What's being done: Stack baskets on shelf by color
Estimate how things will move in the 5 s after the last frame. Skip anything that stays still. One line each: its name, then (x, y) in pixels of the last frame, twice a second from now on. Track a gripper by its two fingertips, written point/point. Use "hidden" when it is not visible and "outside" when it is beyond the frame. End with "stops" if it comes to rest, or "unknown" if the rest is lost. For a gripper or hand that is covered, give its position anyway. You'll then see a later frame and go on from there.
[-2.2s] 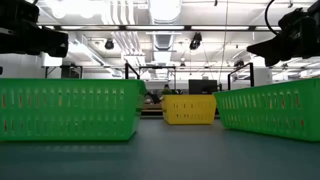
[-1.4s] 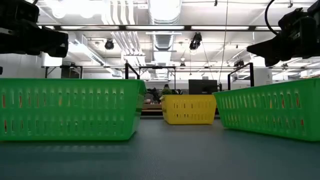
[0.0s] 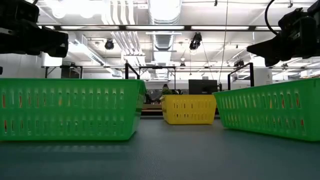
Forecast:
robot's left gripper: (65, 45)/(65, 45) (65, 45)/(65, 45) (67, 9)/(67, 9) outside outside outside (168, 4)/(168, 4) (174, 47)/(174, 47) (190, 69)/(191, 66) (192, 97)/(195, 96) (194, 100)/(194, 100)
robot's right gripper: (247, 59)/(247, 59) (247, 59)/(247, 59) (247, 59)/(247, 59) (247, 58)/(247, 58) (251, 20)/(251, 20) (255, 6)/(255, 6) (256, 5)/(256, 5) (256, 6)/(256, 6) (255, 7)/(255, 7) (254, 10)/(254, 10) (254, 9)/(254, 9)

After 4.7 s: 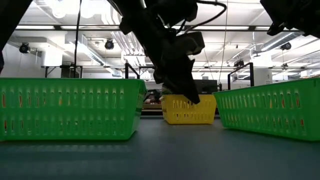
yellow plastic basket: (189, 109) (188, 99) (179, 80) (164, 80) (157, 89) (155, 92) (154, 96) (151, 96) stops
robot's left gripper: (192, 102)/(196, 101) (193, 96)/(193, 96) (182, 51)/(182, 51) (163, 78)/(163, 78) (156, 87)/(156, 87) (155, 87)/(155, 88) (169, 66)/(170, 67) (180, 75)/(180, 75) (168, 87)/(168, 87) (155, 80)/(155, 80) (157, 89)/(157, 89)

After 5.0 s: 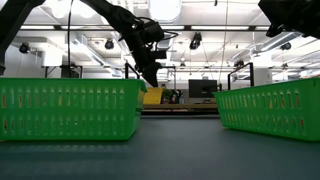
robot's left gripper: (157, 89)/(157, 89) (161, 87)/(161, 87) (168, 72)/(168, 72) (179, 14)/(179, 14) outside outside outside outside stops
robot's right gripper: (253, 13)/(253, 13) (253, 13)/(253, 13) (253, 13)/(253, 13) (252, 2)/(252, 2) outside (185, 1)/(185, 1) (135, 17)/(135, 18) (105, 59)/(108, 63) (87, 97)/(93, 99) (89, 105)/(91, 106) (107, 69)/(107, 69)

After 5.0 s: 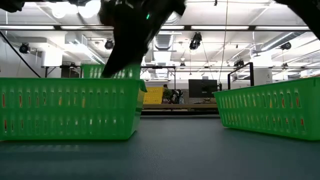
green plastic basket: (111, 89) (162, 30) (186, 66) (185, 78) (184, 91) (185, 95) stops
robot's right gripper: (107, 69)/(107, 69) (166, 18)/(166, 18) (180, 63)/(180, 63) (179, 85)/(179, 85) (179, 93)/(179, 93) (180, 93)/(180, 93) (182, 92)/(182, 91) (196, 79)/(196, 78) (203, 85)/(203, 85) (201, 92)/(201, 92) (196, 90)/(196, 90)

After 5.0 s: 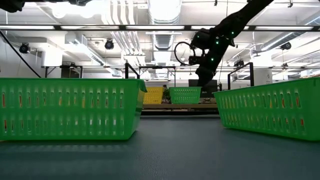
robot's left gripper: outside outside outside outside (142, 10)/(142, 10) (90, 61)/(90, 61) (52, 83)/(46, 82) (39, 99)/(31, 99) (34, 106)/(31, 106) (42, 89)/(42, 89) (58, 24)/(58, 24)
robot's right gripper: (196, 90)/(196, 90) (190, 71)/(190, 71) (194, 40)/(194, 40) (206, 38)/(206, 38) (225, 29)/(225, 29) (230, 25)/(230, 25) (231, 27)/(231, 27) stops

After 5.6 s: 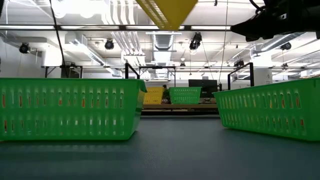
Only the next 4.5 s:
yellow plastic basket: (167, 5) (164, 49) (157, 68) (151, 76) (149, 83) (149, 87) (151, 91) stops
robot's left gripper: outside (166, 45)/(166, 45) (156, 67)/(156, 67) (152, 74)/(152, 74) (148, 80)/(148, 80) (149, 82)/(149, 82) (151, 82)/(151, 83) (165, 75)/(165, 75) (190, 27)/(190, 27) (189, 20)/(189, 20)
robot's right gripper: (231, 29)/(231, 29) (231, 30)/(231, 30) (230, 31)/(230, 31) (231, 33)/(231, 33) (231, 34)/(231, 34) (231, 34)/(231, 34) (231, 34)/(231, 34) (231, 35)/(231, 35) (231, 36)/(231, 36) (233, 34)/(233, 34)

